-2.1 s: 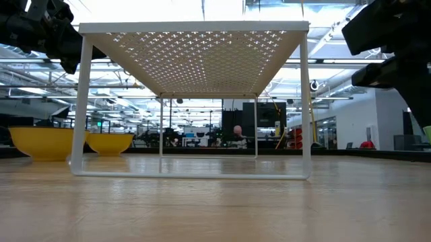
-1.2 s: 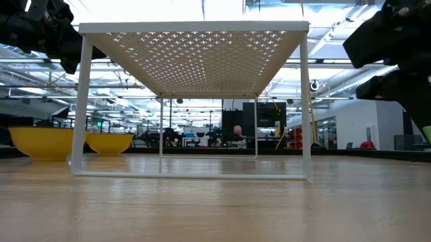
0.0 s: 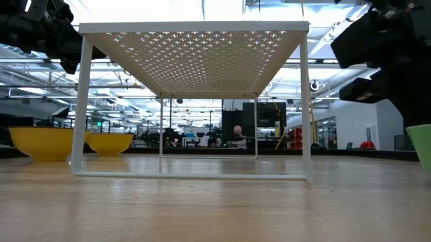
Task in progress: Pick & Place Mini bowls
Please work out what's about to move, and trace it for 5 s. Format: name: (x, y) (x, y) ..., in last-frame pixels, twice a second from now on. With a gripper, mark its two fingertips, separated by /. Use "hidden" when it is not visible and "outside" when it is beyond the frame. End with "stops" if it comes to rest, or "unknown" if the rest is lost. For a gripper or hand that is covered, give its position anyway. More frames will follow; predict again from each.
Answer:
green bowl: (424, 148) (418, 154) (400, 153) (390, 152) (380, 152) (371, 151) (367, 151) (363, 151) (353, 133) (340, 105) (326, 74)
robot's right gripper: (378, 165)/(377, 165) (349, 163)/(349, 163) (330, 160)/(330, 160) (337, 157)/(337, 157) (332, 155)/(331, 155) (327, 157)/(327, 157) (325, 158)/(325, 158) (322, 152)/(322, 152) (313, 124)/(313, 124) (306, 100)/(306, 100) (303, 79)/(303, 79)

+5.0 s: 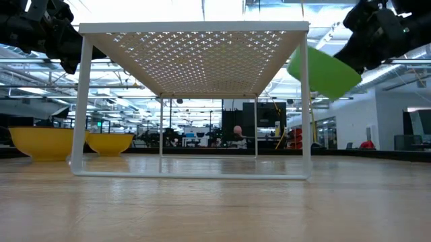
green bowl: (325, 72) (315, 33) (310, 25) (306, 16) (302, 9) (302, 9) (302, 9) (302, 8) (288, 12) (265, 20) (242, 27)
robot's right gripper: (303, 77)/(303, 77) (299, 48)/(299, 48) (301, 25)/(301, 25) (297, 27)/(297, 27) (297, 26)/(297, 26) (297, 26)/(297, 26) (297, 26)/(297, 26) (297, 26)/(297, 27) (296, 20)/(296, 20) (259, 14)/(259, 14) (228, 30)/(228, 30)

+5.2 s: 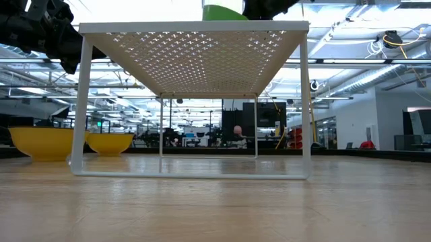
robot's right gripper: (226, 38)/(226, 38) (227, 54)/(227, 54) (229, 60)/(229, 60) (225, 63)/(226, 65) (225, 26)/(227, 33) (282, 20)/(273, 29) (308, 86)/(303, 87) (324, 59)/(322, 59) (323, 68)/(322, 68) (323, 71)/(322, 72) (323, 71)/(322, 72)

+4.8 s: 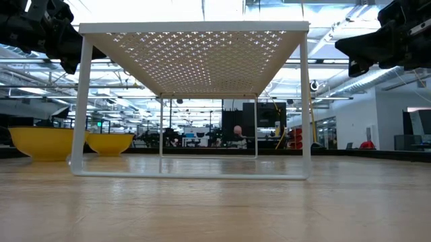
yellow bowl: (109, 144) (109, 144) (109, 144) (109, 144) (109, 144) (109, 144) (111, 134) (112, 123) (111, 104) (115, 65) (132, 26)
robot's left gripper: (106, 55)/(104, 51) (108, 42)/(107, 38) (108, 18)/(108, 14) (106, 69)/(110, 69) (91, 112)/(104, 113) (85, 131)/(95, 133) (87, 134)/(91, 135) (94, 128)/(94, 128) (96, 90)/(96, 90) (99, 56)/(99, 56) (126, 31)/(126, 31)

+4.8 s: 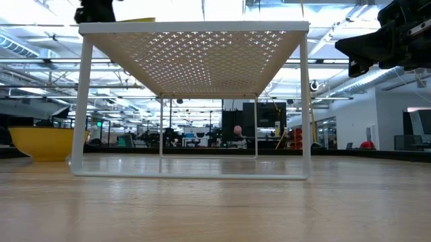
yellow bowl: (125, 36) (143, 11) (131, 6) (139, 6) (150, 8) (163, 15) (169, 17) stops
white perforated metal shelf: (197, 99) (197, 99) (197, 99) (197, 99) (198, 100) (202, 102) stops
robot's left gripper: (115, 34)/(115, 34) (140, 25)/(140, 25) (138, 23)/(138, 23) (150, 16)/(150, 16) (159, 33)/(159, 33) (164, 43)/(163, 40) (167, 47)/(163, 40) (168, 51)/(165, 45) (168, 30)/(165, 23) (123, 49)/(121, 46) (101, 70)/(101, 69)

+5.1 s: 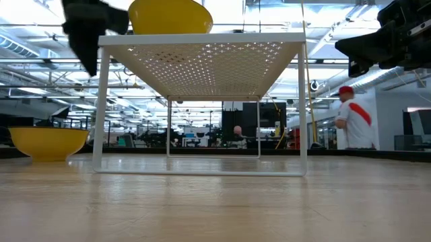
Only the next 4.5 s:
yellow bowl: (48, 143) (48, 143) (48, 143) (47, 143) (40, 143) (39, 143) (20, 144) stops
robot's left gripper: (93, 77)/(94, 76) (69, 113)/(71, 111) (74, 117)/(78, 114) (46, 143)/(52, 143) (37, 143)/(37, 143) (43, 143)/(41, 143) (11, 142)/(10, 142) (30, 130)/(28, 129) (19, 128)/(16, 127) (24, 128)/(23, 128)

